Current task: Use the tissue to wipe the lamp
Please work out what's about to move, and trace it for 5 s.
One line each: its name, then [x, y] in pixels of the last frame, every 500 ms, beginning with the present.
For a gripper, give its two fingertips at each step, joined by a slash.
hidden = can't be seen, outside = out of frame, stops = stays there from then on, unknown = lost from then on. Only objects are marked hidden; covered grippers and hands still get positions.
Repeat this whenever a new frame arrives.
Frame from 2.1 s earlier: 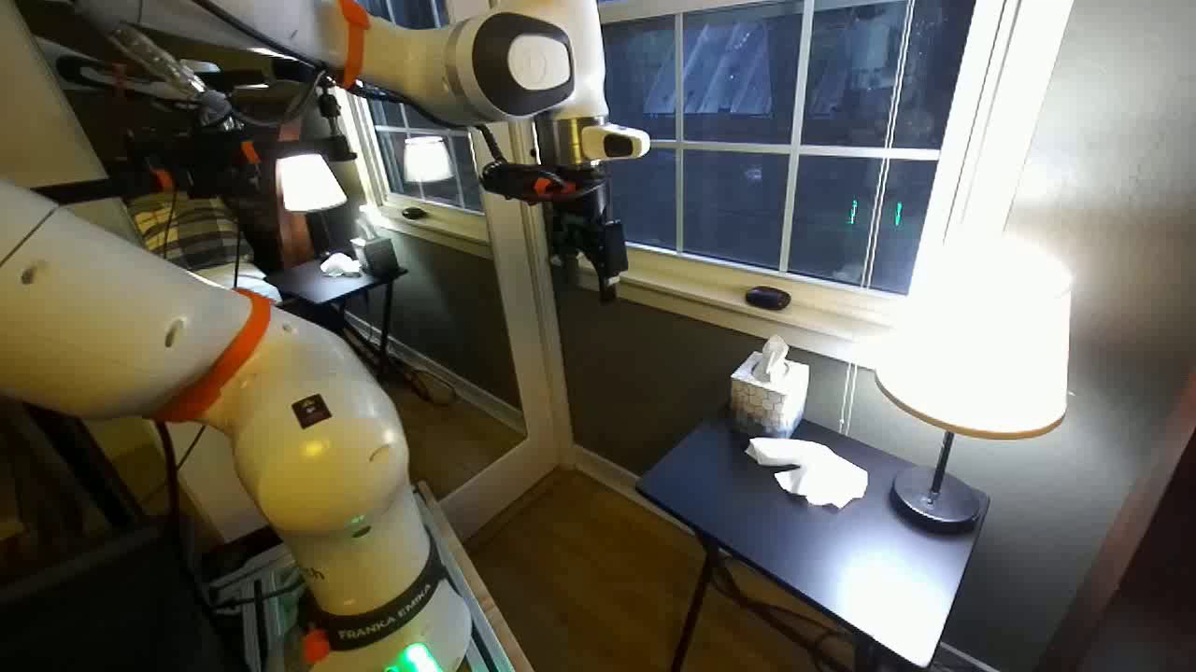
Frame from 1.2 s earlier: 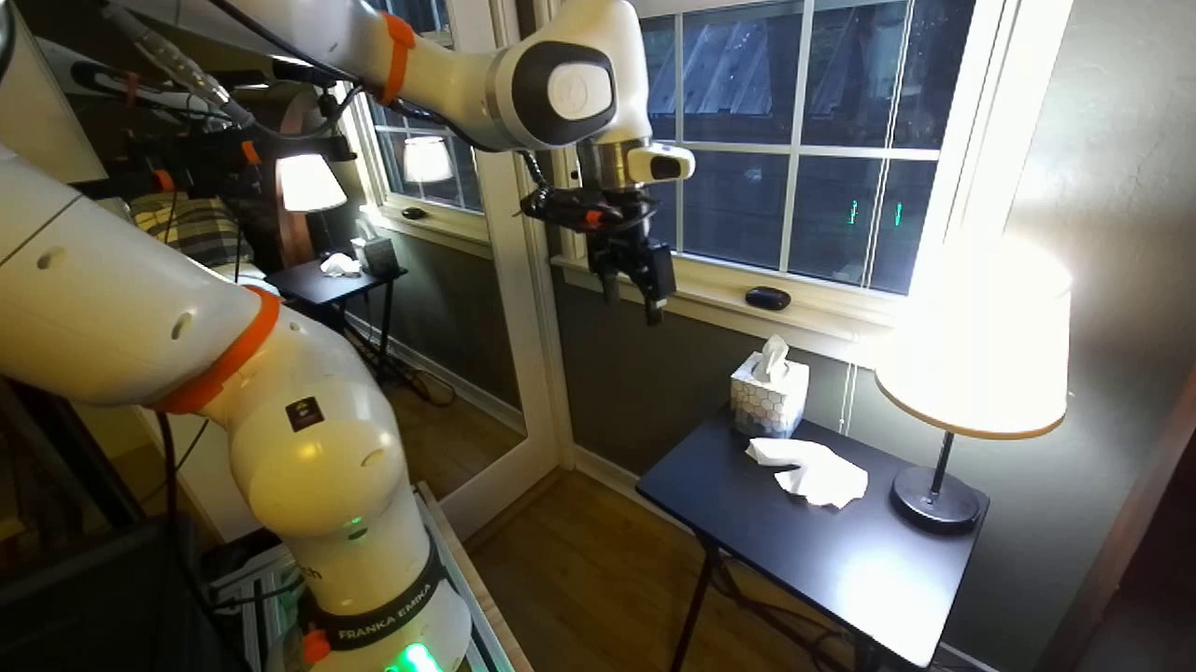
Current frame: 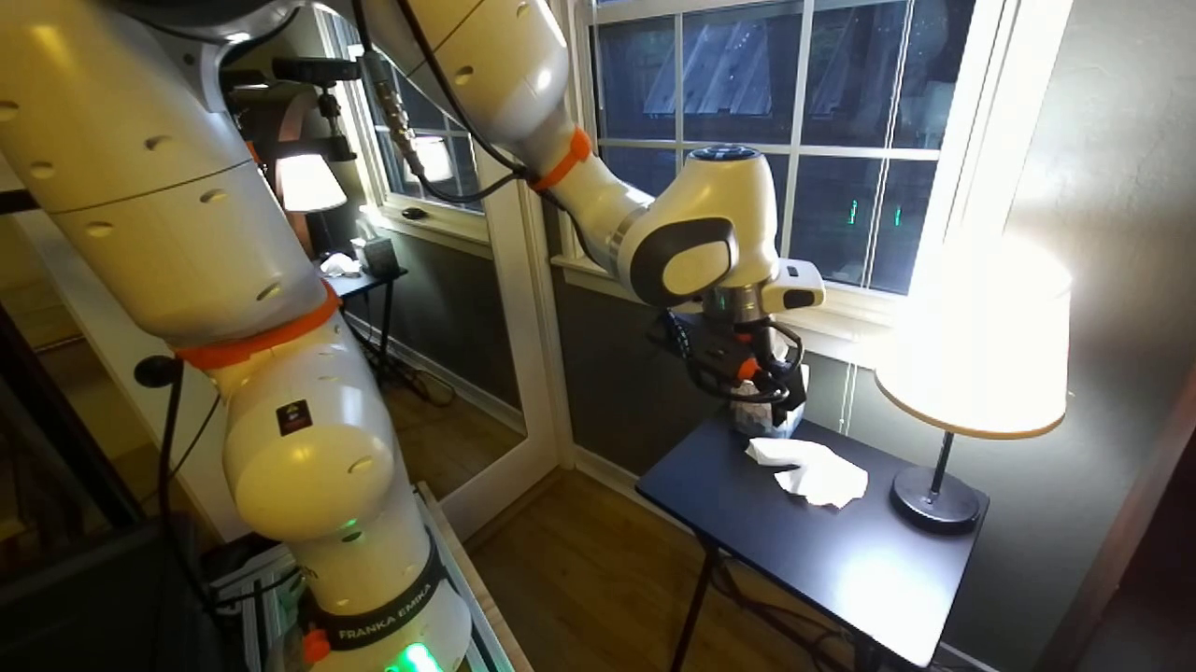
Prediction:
white tissue: [811, 470] [811, 470] [811, 470] [811, 470] [811, 470] [809, 471] [813, 462] [831, 438] [849, 414] [858, 385] [863, 355]
gripper: [779, 420]/[727, 393] [786, 420]/[738, 390] [812, 449]/[764, 417] [832, 469]/[781, 443] [840, 461]/[788, 442] [820, 471]/[793, 461] [813, 476]/[812, 476] [813, 450]/[813, 450] [834, 411]/[833, 410] [846, 358]/[846, 358] [868, 342]/[867, 342]

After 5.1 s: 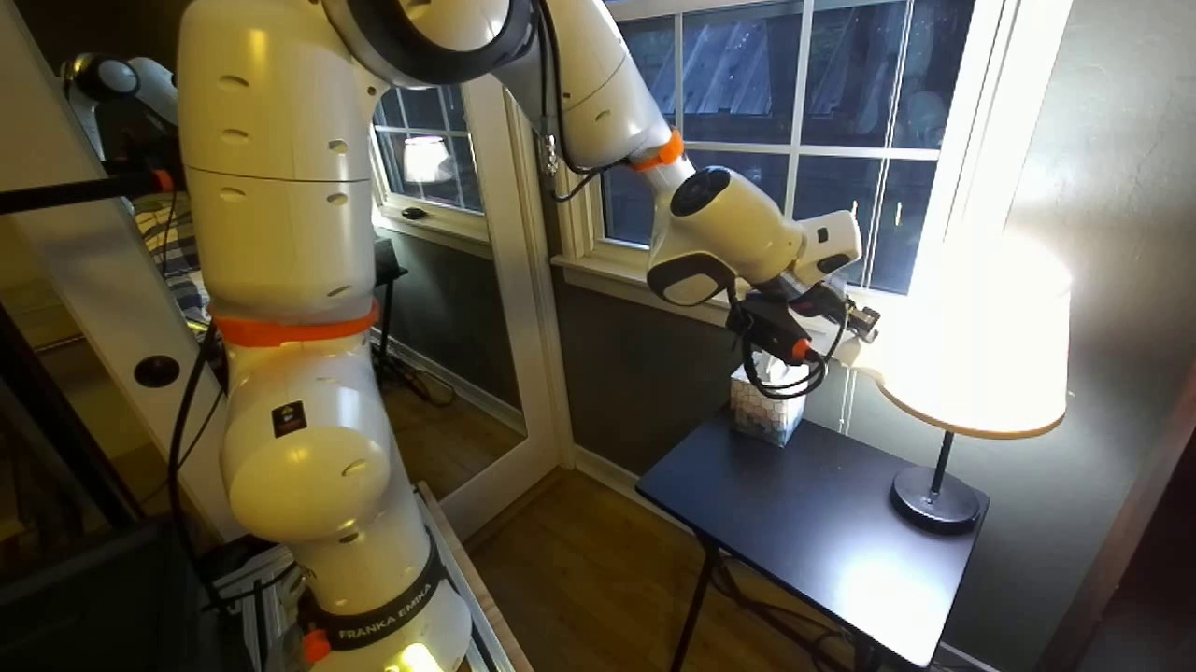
white tissue: [863, 351] [878, 313] [883, 327] [882, 373] [897, 433] [917, 384] [938, 320] [941, 304] [937, 337] [933, 391] [911, 420]
gripper: [871, 337]/[871, 336] [893, 293]/[892, 292] [920, 319]/[919, 318] [918, 379]/[917, 379] [923, 435]/[922, 434] [954, 396]/[953, 395] [972, 296]/[971, 296] [965, 270]/[964, 270] [964, 322]/[963, 321] [954, 377]/[953, 377] [931, 409]/[930, 408]

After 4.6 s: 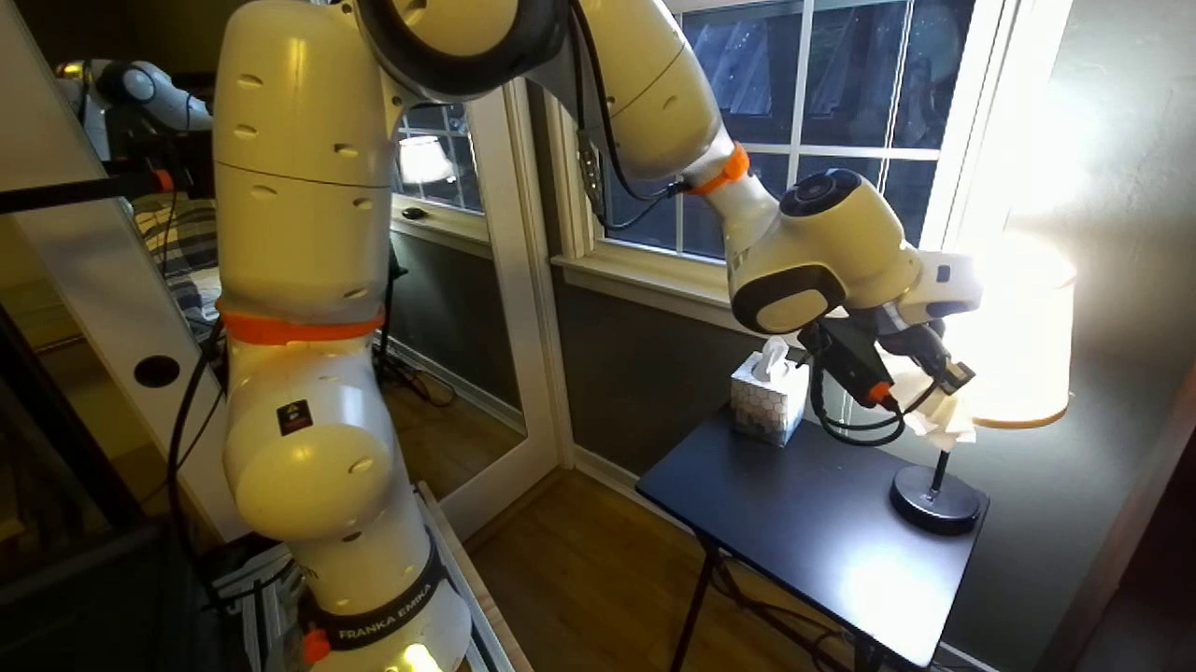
white tissue: [933, 403] [906, 424] [881, 377] [859, 328] [880, 326] [901, 324] [911, 328] [899, 343] [883, 362] [863, 396] [833, 439]
gripper: [952, 388]/[951, 387] [920, 407]/[919, 407] [860, 359]/[860, 359] [867, 299]/[866, 298] [877, 227]/[876, 226] [933, 286]/[932, 286] [937, 312]/[937, 312] [919, 334]/[918, 334] [900, 363]/[899, 363] [872, 390]/[871, 390] [835, 425]/[835, 424]

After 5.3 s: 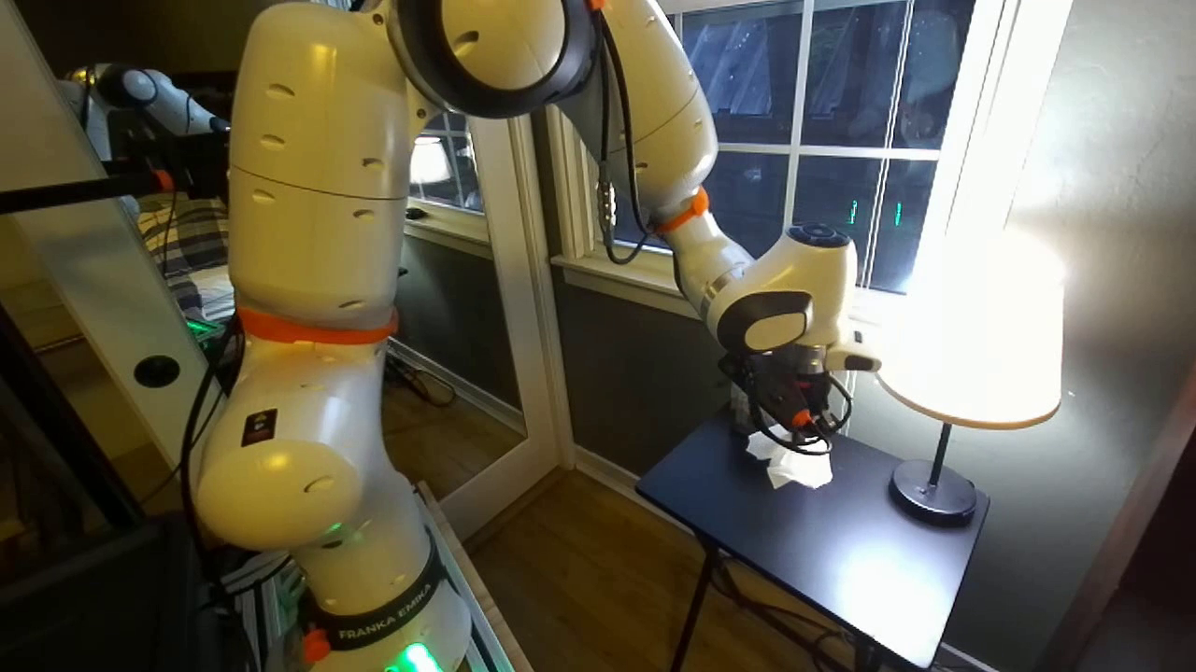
white tissue: [792, 457] [745, 467] [718, 477] [715, 466] [730, 453] [730, 453] [704, 470] [720, 486] [742, 501] [753, 502] [754, 498]
gripper: [799, 440]/[799, 440] [751, 456]/[750, 456] [724, 475]/[721, 472] [738, 469]/[709, 449] [780, 435]/[730, 415] [784, 440]/[731, 424] [742, 469]/[696, 439] [778, 508]/[730, 476] [818, 520]/[764, 502] [828, 479]/[774, 471] [799, 468]/[748, 456]

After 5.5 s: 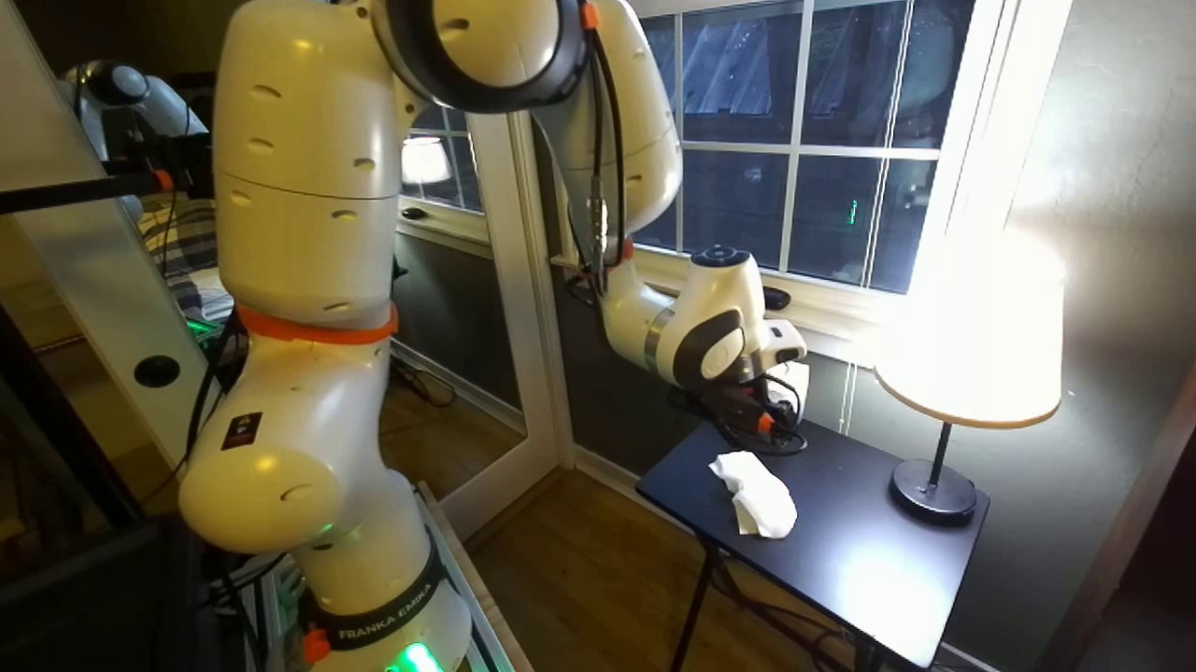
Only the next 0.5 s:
gripper: [775, 446]/[725, 428] [746, 420]/[700, 397]

